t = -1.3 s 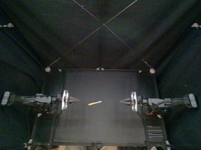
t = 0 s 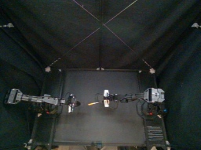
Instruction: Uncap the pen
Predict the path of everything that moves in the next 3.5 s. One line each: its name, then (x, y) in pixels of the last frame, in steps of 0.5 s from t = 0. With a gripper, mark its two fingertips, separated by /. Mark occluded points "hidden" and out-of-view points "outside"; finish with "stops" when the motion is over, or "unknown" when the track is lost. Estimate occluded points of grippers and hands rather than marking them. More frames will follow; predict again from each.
robot's left gripper: (82, 105)/(82, 105) (81, 105)/(81, 106) (81, 105)/(81, 106) (83, 103)/(82, 106) (86, 99)/(85, 107) (88, 99)/(88, 106) (88, 100)/(88, 104) (88, 100)/(88, 103)
robot's right gripper: (101, 103)/(101, 100) (101, 106)/(101, 100) (102, 106)/(102, 101) (102, 103)/(102, 103) (99, 105)/(99, 104) (98, 104)/(98, 104) (98, 104)/(98, 103) (101, 103)/(101, 102)

